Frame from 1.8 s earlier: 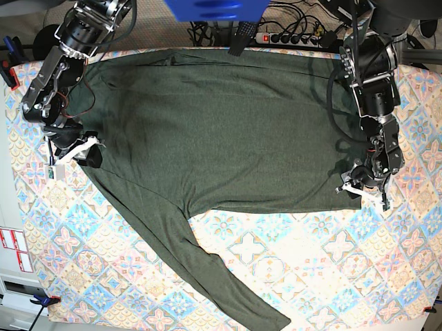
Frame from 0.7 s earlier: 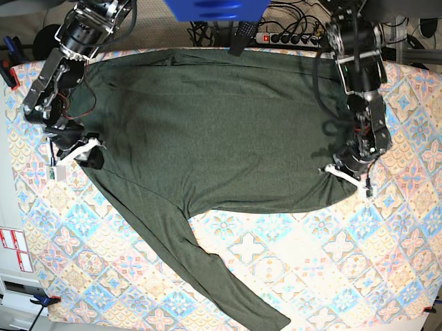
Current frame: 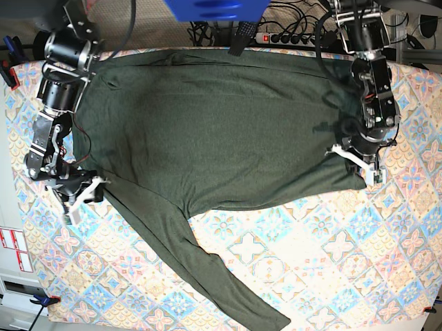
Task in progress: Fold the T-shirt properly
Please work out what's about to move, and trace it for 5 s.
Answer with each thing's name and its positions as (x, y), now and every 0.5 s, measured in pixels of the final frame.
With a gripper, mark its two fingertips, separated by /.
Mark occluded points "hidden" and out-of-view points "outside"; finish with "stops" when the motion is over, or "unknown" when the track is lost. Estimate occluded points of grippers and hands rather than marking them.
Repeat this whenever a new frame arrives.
dark green long-sleeved shirt: (213, 143) (211, 141) (211, 140) (211, 140) (211, 139) (212, 139) (212, 137) (210, 130) (207, 123) stops
robot's left gripper: (347, 167)/(346, 167) (348, 157)/(347, 157) (345, 154)/(344, 154) (345, 154)/(344, 154) (345, 154)/(344, 154) (345, 154)/(344, 154) (348, 160)/(346, 160) (371, 148)/(370, 148) (377, 138)/(376, 138) (380, 127)/(378, 127) (365, 114)/(364, 114)
robot's right gripper: (102, 185)/(94, 185) (112, 185)/(104, 187) (108, 181)/(100, 183) (108, 181)/(95, 183) (108, 175)/(94, 177) (100, 175)/(100, 175) (88, 162)/(87, 163) (96, 146)/(95, 146) (84, 123)/(83, 123) (85, 113)/(84, 113) (87, 106)/(86, 106)

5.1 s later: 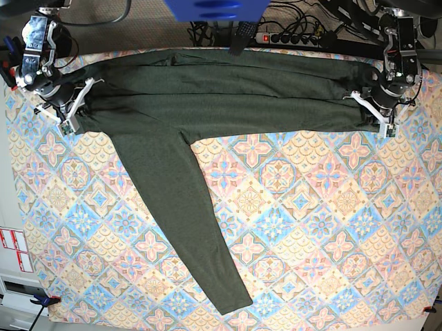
robot's left gripper: (365, 115)/(364, 115) (374, 119)/(362, 119) (377, 132)/(364, 132) (376, 130)/(356, 131) (376, 137)/(356, 138) (375, 134)/(354, 135) stops
robot's right gripper: (87, 103)/(86, 104) (92, 114)/(83, 118) (128, 168)/(119, 173) (129, 183)/(118, 187) (145, 176)/(134, 178) (156, 175)/(145, 178) (154, 178)/(143, 181) (137, 183)/(126, 185) (141, 175)/(130, 176) (159, 171)/(151, 173) (153, 160)/(152, 160)

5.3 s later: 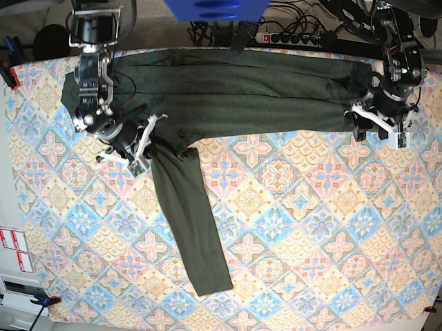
dark green long-sleeved shirt: (208, 115) (210, 108) (213, 103) (213, 103) (213, 103) (213, 103) (213, 103) (213, 103) (213, 102) (216, 99) (219, 97)
robot's left gripper: (374, 134)/(354, 134) (374, 133)/(354, 134) (371, 133)/(351, 133) (355, 152)/(333, 151) (294, 187)/(273, 184) (231, 182)/(211, 179) (211, 180)/(192, 180) (201, 180)/(188, 180) (190, 171)/(188, 171) (234, 167)/(233, 166) (276, 152)/(275, 152)
robot's right gripper: (150, 147)/(149, 147) (163, 107)/(162, 107) (196, 71)/(195, 72) (179, 75)/(171, 84) (152, 92)/(143, 100) (155, 94)/(146, 103) stops

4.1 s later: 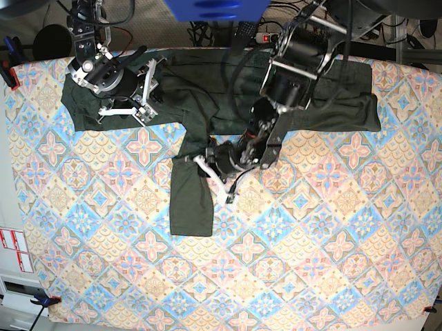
dark green long-sleeved shirt: (213, 101) (216, 99) (220, 96) stops
robot's left gripper: (191, 168)/(190, 168) (243, 163)/(242, 163) (286, 146)/(285, 146) (327, 110)/(326, 110) (313, 72)/(305, 72) (337, 115)/(325, 117) (318, 111)/(302, 116) (308, 109)/(301, 110) (333, 110)/(326, 112) (317, 114)/(303, 117) (311, 114)/(300, 117)
robot's right gripper: (155, 96)/(146, 104) (154, 96)/(145, 105) (155, 97)/(145, 105) (155, 97)/(146, 105) (155, 96)/(146, 104) (156, 96)/(147, 104) (156, 96)/(147, 104) (155, 96)/(146, 104) (155, 104)/(146, 112) stops

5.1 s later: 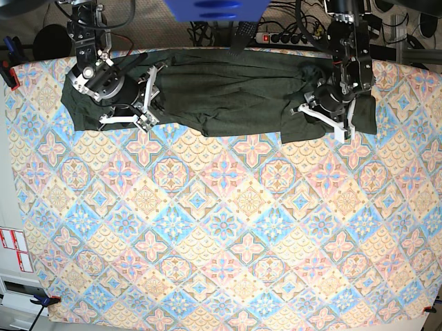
dark green long-sleeved shirt: (221, 93) (220, 93) (218, 92) (218, 92) (218, 92) (218, 92) (218, 92) (217, 92) (215, 91) (229, 97) (241, 101)
robot's left gripper: (303, 115)/(300, 115) (316, 113)/(315, 114) (343, 104)/(342, 105) (361, 94)/(360, 94) (376, 95)/(354, 102) (385, 101)/(363, 106) (377, 99)/(356, 105) (353, 96)/(331, 100) (327, 96)/(322, 97) (369, 118)/(365, 120) (382, 126)/(377, 127)

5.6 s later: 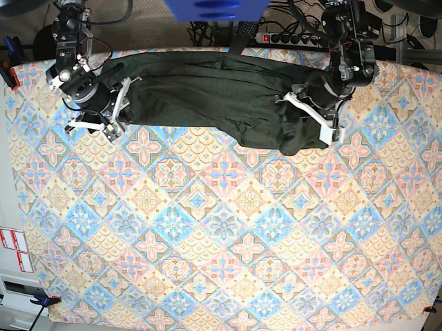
robot's left gripper: (292, 114)/(287, 114) (260, 106)/(254, 106) (314, 120)/(291, 118) (331, 119)/(309, 118) (329, 118)/(307, 116) (321, 114)/(299, 113) stops
robot's right gripper: (125, 114)/(115, 121) (118, 117)/(107, 123) (117, 113)/(107, 119) (120, 93)/(105, 101) (123, 87)/(108, 95) (106, 90)/(90, 96) (115, 83)/(89, 94) (117, 88)/(92, 98) (131, 88)/(107, 95) (137, 87)/(116, 94) (136, 82)/(126, 85)

